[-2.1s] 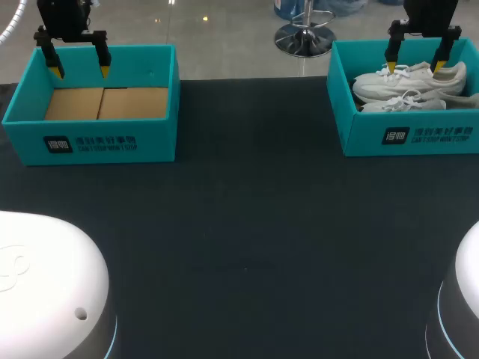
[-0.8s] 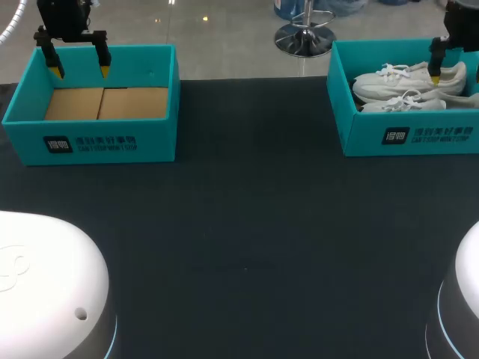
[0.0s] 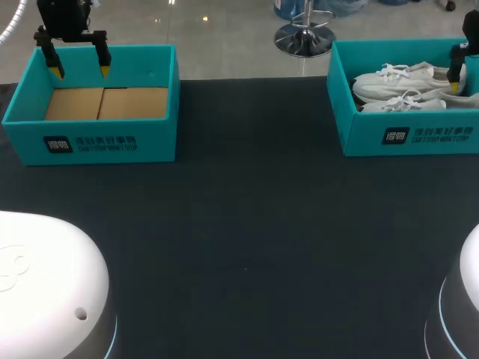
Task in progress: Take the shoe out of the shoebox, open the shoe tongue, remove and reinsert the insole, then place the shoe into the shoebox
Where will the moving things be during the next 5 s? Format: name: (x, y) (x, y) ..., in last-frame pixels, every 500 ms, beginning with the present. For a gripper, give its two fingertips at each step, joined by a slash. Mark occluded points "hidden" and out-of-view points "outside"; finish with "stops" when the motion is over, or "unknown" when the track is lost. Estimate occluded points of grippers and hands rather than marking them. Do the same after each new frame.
white sneaker: (424, 109) (424, 109) (424, 109) (423, 109) (421, 109) (422, 101) (428, 79) (437, 54) (425, 53) (383, 88) (341, 123)
robot's right gripper: (455, 91)/outside (460, 96)/outside (457, 106)/outside (457, 112)/outside (475, 110)/(478, 110) outside outside outside outside outside (411, 95)/(414, 94)

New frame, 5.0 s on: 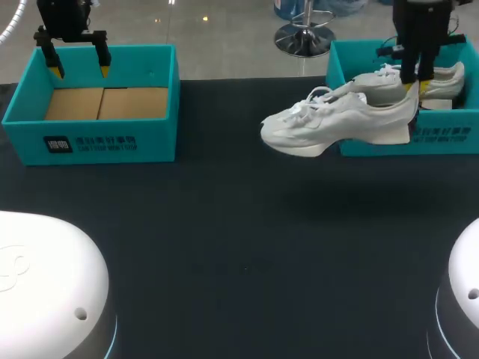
white sneaker: (341, 123) (303, 159) (293, 165) (290, 173) (278, 216) stops
black insole with white logo: hidden (301, 171) (299, 169) (295, 177) (284, 217) (282, 222) stops
robot's right gripper: (411, 95)/(414, 94) (365, 142)/(369, 141) (364, 141)/(368, 140) (359, 153)/(362, 153) (341, 194)/(344, 193) (333, 200)/(353, 198) (337, 189)/(373, 176) (346, 200)/(367, 175) (360, 191)/(362, 159) (374, 196)/(364, 160) (377, 195)/(365, 159)

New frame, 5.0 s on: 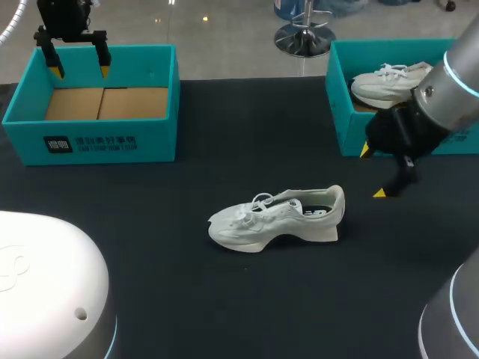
robot's right gripper: (377, 195)/(365, 159) (390, 209)/(376, 171) (395, 208)/(380, 172) (394, 207)/(380, 173) (382, 208)/(371, 176) (385, 222)/(375, 191) (370, 226)/(361, 194) (339, 234)/(330, 202) (327, 236)/(320, 205) (323, 236)/(315, 205) (322, 235)/(314, 208)

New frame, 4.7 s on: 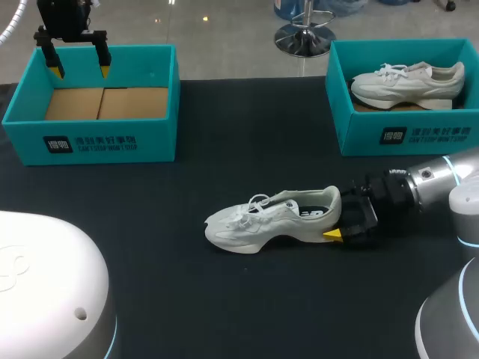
robot's left gripper: (64, 77)/(102, 76) (64, 77)/(102, 76) (64, 77)/(102, 76) (99, 105)/(136, 108) (152, 144)/(191, 153) (149, 148)/(189, 157) (178, 154)/(220, 158) (228, 179)/(269, 185) (247, 190)/(287, 195) (257, 203)/(295, 210) (264, 204)/(301, 212)

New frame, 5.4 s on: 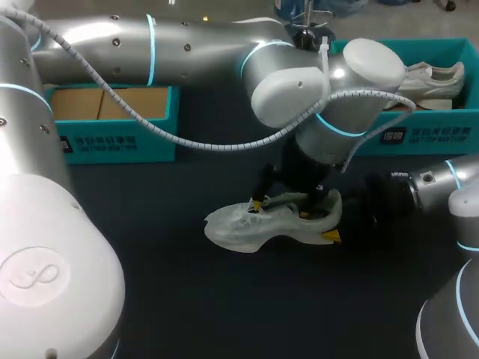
robot's left gripper: (258, 208)/(294, 216) (259, 205)/(274, 207) (248, 192)/(249, 192) (225, 194)/(240, 195) (234, 191)/(242, 191) (219, 201)/(221, 201) (217, 194)/(234, 195) (229, 170)/(263, 186) (228, 171)/(261, 188) (245, 164)/(270, 187) (265, 163)/(272, 195)

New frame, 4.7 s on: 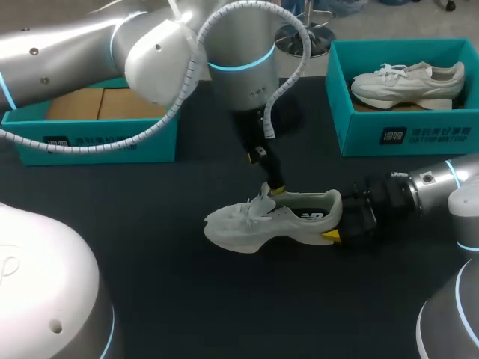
black insole with white logo: (278, 224) (278, 224) (278, 224) (278, 224) (278, 224) (278, 224) (278, 224) (278, 224) (278, 224) (279, 221) (281, 212)
robot's left gripper: (256, 164)/(275, 191) (272, 162)/(272, 196) (284, 192)/(284, 203) (297, 205)/(297, 205) (295, 216)/(295, 216) (296, 224)/(296, 225) (295, 219)/(296, 230) (298, 219)/(298, 231) (296, 224)/(296, 226) (294, 219)/(294, 220) (291, 209)/(291, 210)

